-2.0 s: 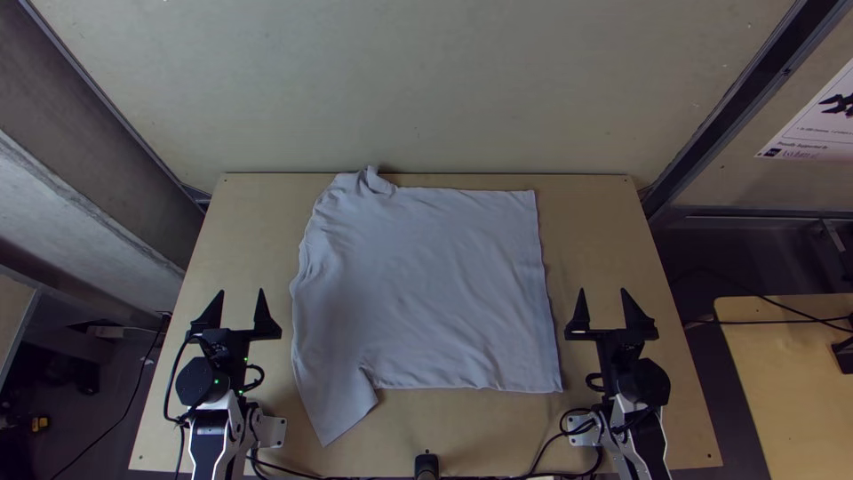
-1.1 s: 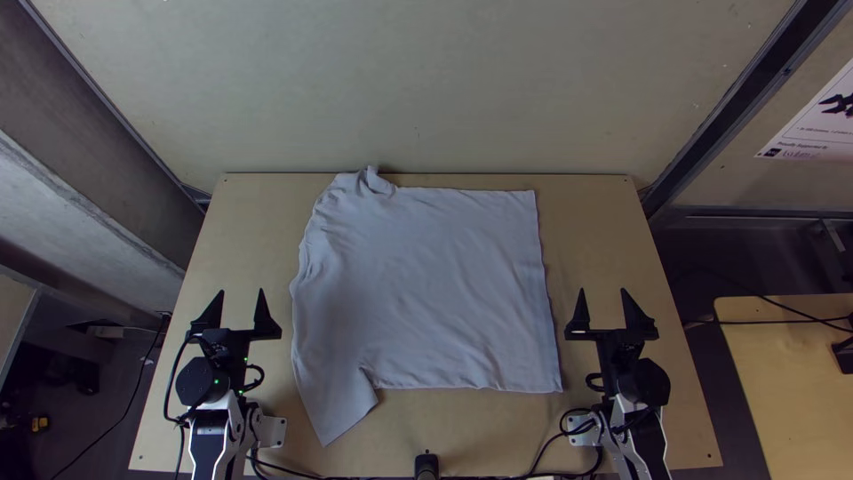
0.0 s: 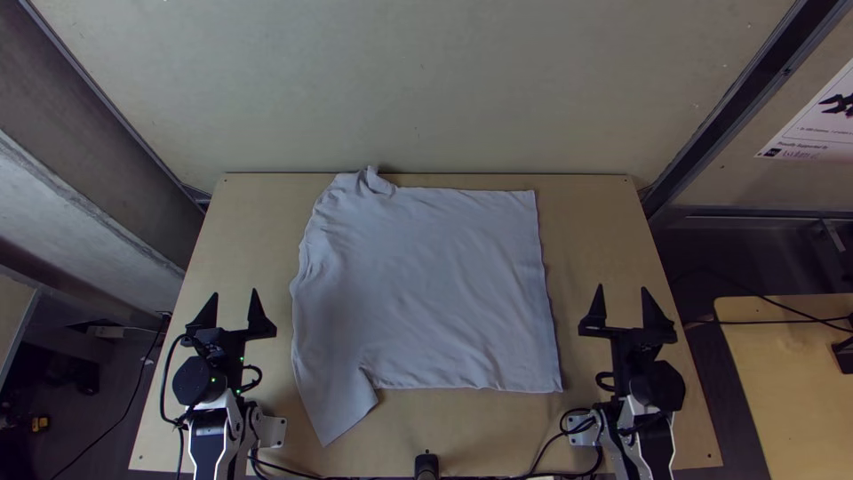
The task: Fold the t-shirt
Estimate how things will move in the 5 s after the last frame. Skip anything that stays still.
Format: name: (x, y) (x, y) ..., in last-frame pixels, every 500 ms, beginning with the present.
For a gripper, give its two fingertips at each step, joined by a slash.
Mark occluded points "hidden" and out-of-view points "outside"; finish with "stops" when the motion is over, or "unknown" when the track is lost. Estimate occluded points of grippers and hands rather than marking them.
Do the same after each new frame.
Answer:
robot's left gripper: (217, 294)/(260, 290) (205, 275)/(251, 271) (192, 226)/(240, 222) (191, 172)/(240, 168) (227, 142)/(271, 140) (274, 139)/(312, 139) (299, 150)/(333, 150) (312, 172)/(342, 172) (318, 179)/(347, 179) stops
robot's right gripper: (597, 283)/(643, 286) (619, 267)/(669, 272) (627, 229)/(679, 235) (625, 173)/(679, 179) (599, 141)/(648, 146) (572, 139)/(616, 145) (544, 156)/(581, 163) (536, 167)/(569, 175) (541, 166)/(574, 176) (544, 167)/(575, 179) (534, 180)/(563, 191)

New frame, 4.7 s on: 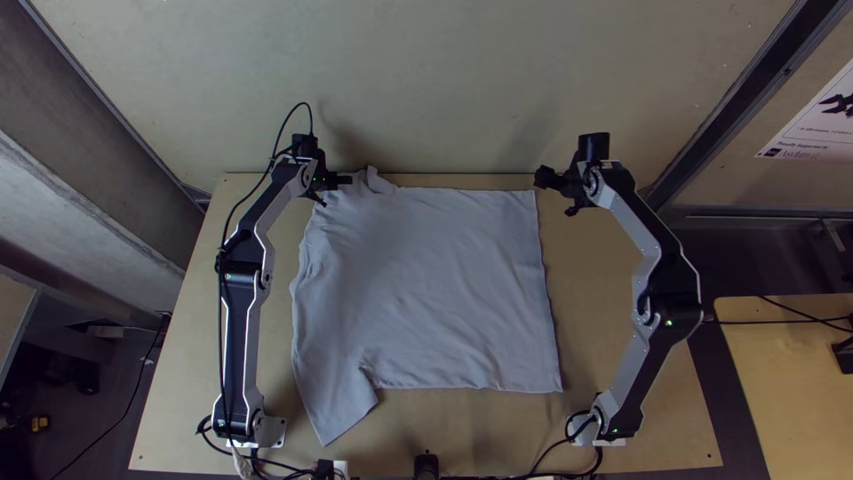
robot's left gripper: (317, 182)/(346, 182) (312, 180)/(341, 180) (304, 175)/(334, 174) (303, 177)/(333, 176) (315, 169)/(315, 169) (310, 165)/(310, 165) (307, 171)/(307, 171) (297, 188)/(297, 188) (292, 212)/(292, 212) (296, 247)/(296, 247) (278, 264)/(310, 261)
robot's right gripper: (538, 179)/(568, 190) (532, 176)/(561, 187) (516, 184)/(544, 194) (515, 186)/(543, 195) (514, 184)/(542, 192) (519, 173)/(548, 182) (522, 179)/(552, 187) (527, 188)/(558, 196) (529, 205)/(562, 213) (529, 230)/(562, 238) (533, 245)/(565, 252)

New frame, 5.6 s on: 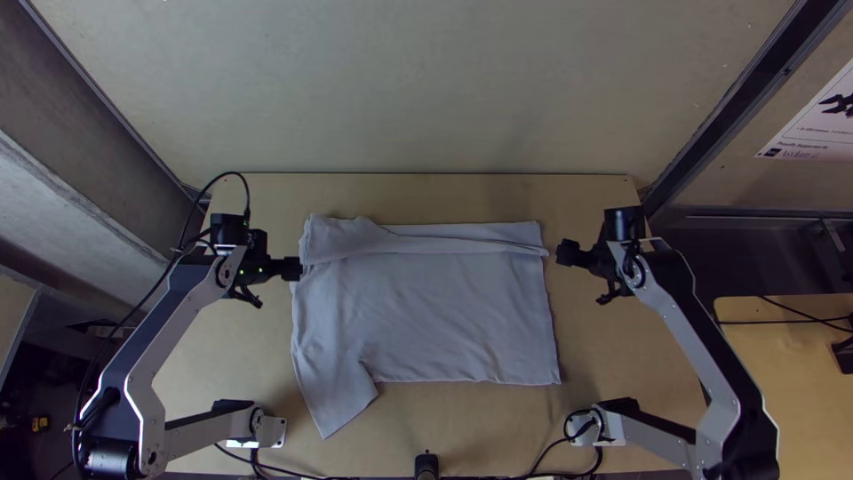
light gray t-shirt: (414, 308) (414, 308) (414, 308) (414, 308) (414, 308) (415, 306) (416, 305) (415, 302) (415, 294) (416, 281) (417, 267)
robot's left gripper: (263, 267)/(300, 268) (276, 325)/(314, 333) (274, 387)/(314, 391) (284, 391)/(322, 398) (292, 390)/(327, 404) (291, 373)/(327, 382) (288, 365)/(324, 373) (279, 351)/(316, 356) (280, 333)/(280, 333) (282, 290)/(288, 291) (290, 264)/(290, 264)
robot's right gripper: (562, 251)/(600, 261) (567, 276)/(607, 285) (562, 287)/(602, 295) (559, 290)/(599, 297) (548, 324)/(586, 330) (536, 366)/(574, 369) (534, 379)/(572, 381) (532, 368)/(568, 370) (534, 331)/(571, 333) (532, 296)/(569, 300) (528, 261)/(563, 266)

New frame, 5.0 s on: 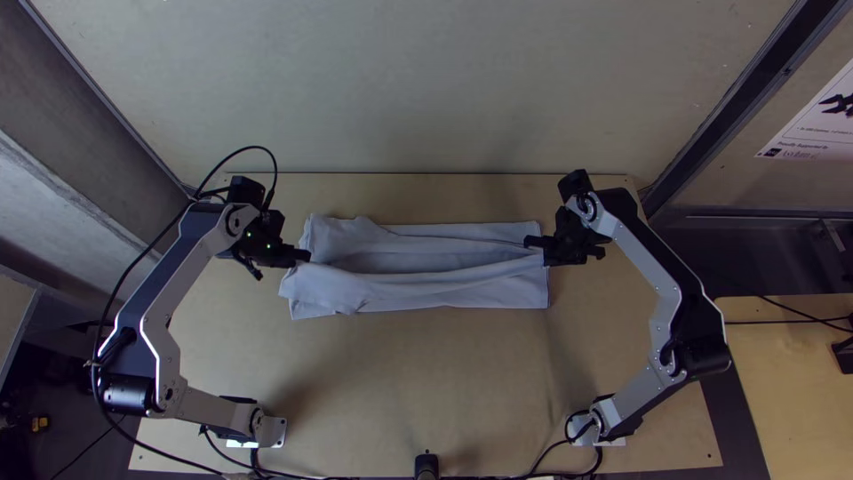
light gray t-shirt: (417, 267) (417, 261) (418, 259) (418, 259) (418, 259) (418, 259) (418, 259) (418, 259) (419, 259) (421, 259) (386, 256)
robot's left gripper: (290, 264)/(290, 264) (299, 235)/(299, 235) (318, 220)/(318, 220) (302, 226)/(333, 229) (278, 213)/(307, 207) (263, 234)/(277, 217) (276, 257)/(284, 238) (295, 263)/(301, 244) (319, 259)/(336, 248) (336, 263)/(359, 257) (303, 263)/(328, 254)
robot's right gripper: (528, 261)/(563, 266) (524, 243)/(558, 249) (521, 237)/(553, 242) (524, 240)/(556, 246) (545, 214)/(581, 221) (558, 211)/(596, 219) (558, 205)/(596, 214) (557, 204)/(596, 212) (557, 205)/(595, 213) (560, 208)/(598, 217) (566, 214)/(605, 223)

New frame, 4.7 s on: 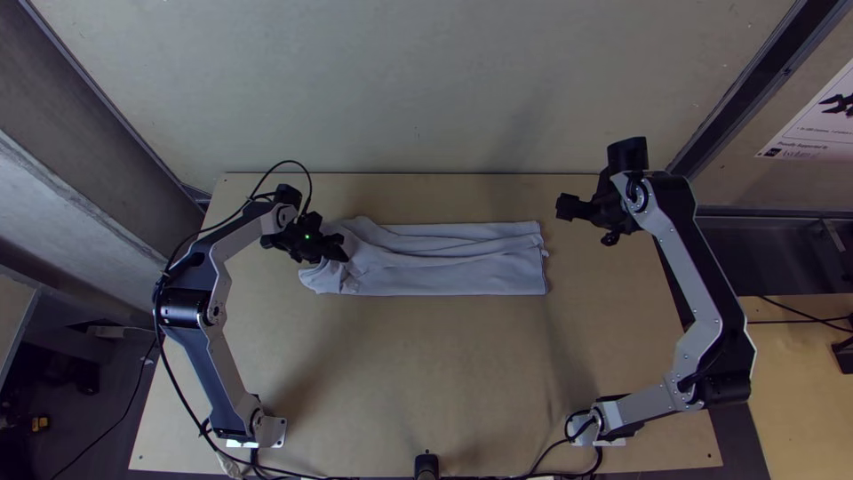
light gray t-shirt: (421, 259) (363, 255) (309, 253) (307, 249) (328, 249) (350, 256) (361, 257) stops
robot's left gripper: (331, 265)/(355, 258) (270, 252)/(297, 243) (210, 246)/(244, 246) (216, 225)/(253, 237) (256, 218)/(292, 238) (308, 224)/(339, 248) (364, 235)/(393, 256) (439, 237)/(472, 244) (416, 216)/(449, 223) (311, 163)/(351, 169) (184, 158)/(237, 162)
robot's right gripper: (559, 213)/(598, 222) (568, 217)/(607, 226) (571, 217)/(609, 227) (574, 216)/(612, 227) (581, 227)/(620, 239) (583, 235)/(621, 248) (585, 246)/(622, 259) (570, 265)/(606, 276) (577, 245)/(615, 257) (603, 181)/(649, 186) (644, 158)/(700, 161)

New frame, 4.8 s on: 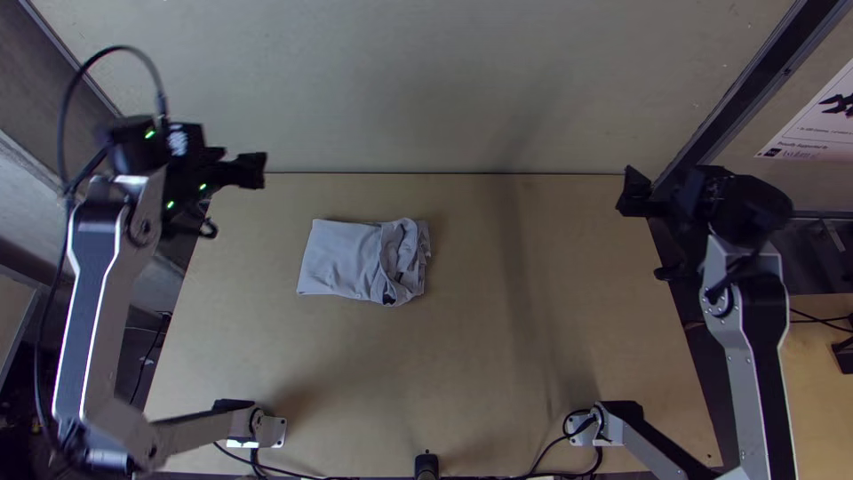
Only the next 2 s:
robot's left gripper: (223, 147)/(271, 153) (168, 200)/(225, 204) (178, 260)/(233, 262) (203, 277)/(253, 277) (226, 291)/(270, 292)
robot's right gripper: (623, 164)/(676, 166) (660, 190)/(719, 194) (664, 268)/(725, 271) (618, 272)/(668, 274) (586, 288)/(625, 291)

